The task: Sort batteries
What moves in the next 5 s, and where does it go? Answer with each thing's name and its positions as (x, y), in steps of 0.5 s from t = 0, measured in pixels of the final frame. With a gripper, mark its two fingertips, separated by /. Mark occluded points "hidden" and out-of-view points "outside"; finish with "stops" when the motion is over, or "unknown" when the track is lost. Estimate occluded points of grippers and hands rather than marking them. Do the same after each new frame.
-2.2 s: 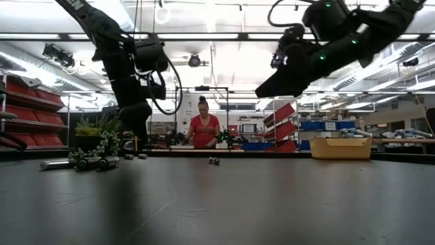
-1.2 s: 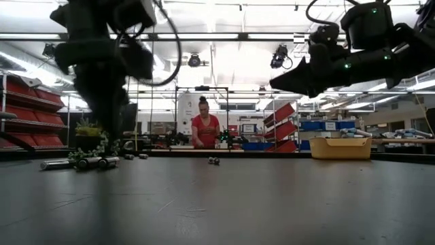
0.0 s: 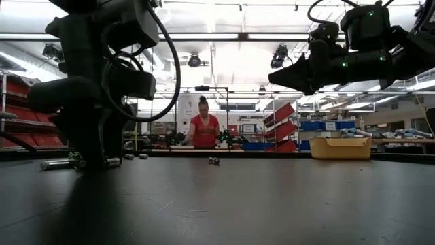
black and copper battery: (109, 163) (202, 165) (311, 165) (396, 165) (428, 164) hidden hidden hidden hidden hidden hidden
left gripper: (95, 171)/(116, 165) (108, 170)/(119, 166) (127, 159)/(132, 157) (167, 144)/(171, 139) (183, 145)/(191, 138) (179, 151)/(189, 143) (182, 152)/(192, 144) (183, 155)/(193, 147) (171, 166)/(181, 156) (169, 166)/(180, 158) (165, 166)/(176, 158)
right gripper: (268, 76)/(270, 82) (268, 76)/(270, 82) (272, 85)/(274, 90) (334, 115)/(337, 115) outside (416, 162)/(411, 158) outside outside outside outside outside

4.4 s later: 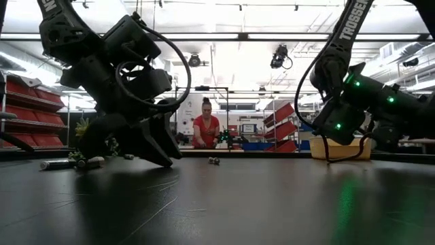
left gripper: (169, 166)/(180, 158) (166, 166)/(177, 158) (162, 165)/(174, 157) (159, 156)/(171, 149) (161, 149)/(173, 143) (161, 150)/(172, 144) (160, 150)/(172, 144) (160, 150)/(173, 144) (151, 154)/(165, 147) (149, 156)/(163, 148) (155, 150)/(167, 144)

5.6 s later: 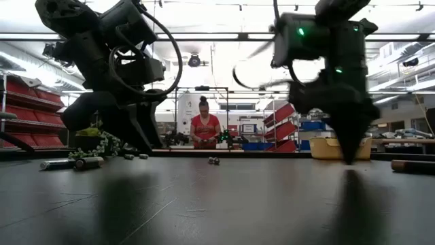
black and copper battery: (416, 167) (386, 168) (359, 169) (346, 169) (357, 169) (369, 169) (376, 170) (375, 171) (378, 171) (367, 165) (343, 143)
left gripper: (149, 153)/(161, 146) (147, 147)/(158, 142) (145, 142)/(156, 138) (146, 141)/(157, 137) (149, 138)/(159, 133) (148, 139)/(159, 134) (145, 142)/(157, 137) (143, 143)/(155, 138) (141, 144)/(154, 139) stops
right gripper: (350, 165)/(347, 163) (271, 123)/(271, 124) (206, 87)/(208, 91) (212, 82)/(215, 85) (292, 112)/(290, 112) (365, 144)/(351, 139) (366, 173)/(361, 165) (361, 170)/(356, 164) (364, 180)/(360, 171) (358, 172)/(355, 165) (337, 146)/(334, 142)

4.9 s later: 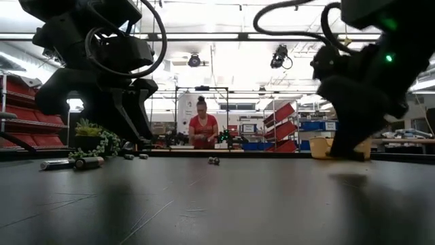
black and copper battery: (345, 154) (332, 99) hidden hidden hidden hidden hidden hidden hidden hidden hidden
black and copper battery: (89, 163) (89, 163) (89, 163) (89, 163) (89, 163) (89, 163) (89, 163) (89, 163) (91, 163) (94, 164) (106, 164)
left gripper: (137, 144)/(150, 139) (147, 137)/(158, 131) (153, 136)/(162, 131) (159, 135)/(166, 131) (165, 135)/(170, 131) (140, 142)/(145, 137) (114, 148)/(120, 143) (93, 156)/(100, 150) (89, 164)/(98, 159) (88, 171)/(97, 166) (103, 171)/(110, 167)
right gripper: (338, 157)/(336, 152) (329, 103)/(326, 99) (312, 96)/(312, 96) (295, 88)/(297, 92) (277, 81)/(282, 89) (267, 78)/(272, 86) (256, 75)/(261, 82) (248, 73)/(253, 80) stops

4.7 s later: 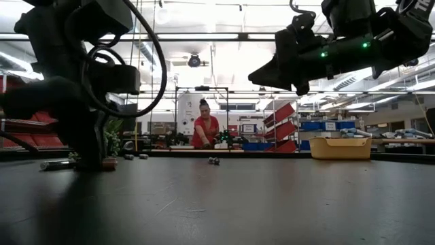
black and copper battery: (96, 164) (113, 164) (192, 119) (249, 49) (252, 34) (253, 32) (252, 29) (251, 31) (251, 35) (261, 71) (299, 103)
left gripper: (90, 171)/(99, 167) (111, 171)/(118, 167) (192, 120)/(196, 116) (249, 50)/(251, 47) (253, 35)/(254, 32) (254, 33)/(255, 29) (253, 30)/(255, 26) (251, 30)/(253, 27) (248, 35)/(249, 31) (232, 85)/(236, 81) (202, 131)/(206, 126)
right gripper: (248, 76)/(253, 83) (251, 73)/(256, 80) (254, 71)/(257, 78) (252, 30)/(258, 38) (255, 12)/(261, 22) (259, 3)/(264, 10) (253, 7)/(258, 17) (250, 15)/(255, 25) (243, 20)/(249, 28) (252, 62)/(257, 67) (294, 105)/(298, 106)

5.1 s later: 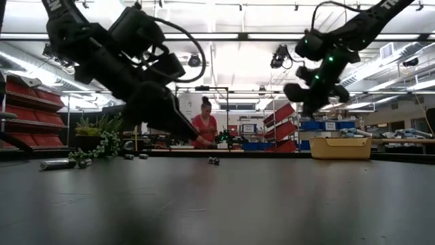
black and copper battery: (307, 109) (315, 114) hidden hidden hidden hidden hidden hidden hidden hidden hidden
silver battery: (58, 165) (58, 165) (58, 165) (58, 165) (51, 164) (42, 165) (50, 164) (96, 153) (173, 99) (222, 54) (228, 22)
left gripper: (195, 140)/(199, 134) (170, 141)/(175, 136) (116, 139)/(123, 136) (73, 143)/(78, 140) (54, 166)/(60, 161) (52, 171)/(59, 167) (60, 170)/(68, 166) (104, 155)/(110, 150) (180, 97)/(184, 93) (228, 48)/(230, 44) (234, 12)/(237, 7)
right gripper: (304, 114)/(308, 114) (292, 114)/(300, 115) (238, 98)/(245, 103) (218, 97)/(225, 101) (218, 71)/(225, 76) (218, 65)/(225, 71) (218, 64)/(224, 70) (218, 64)/(224, 70) (234, 81)/(240, 88) (236, 77)/(243, 85) (220, 42)/(227, 52)

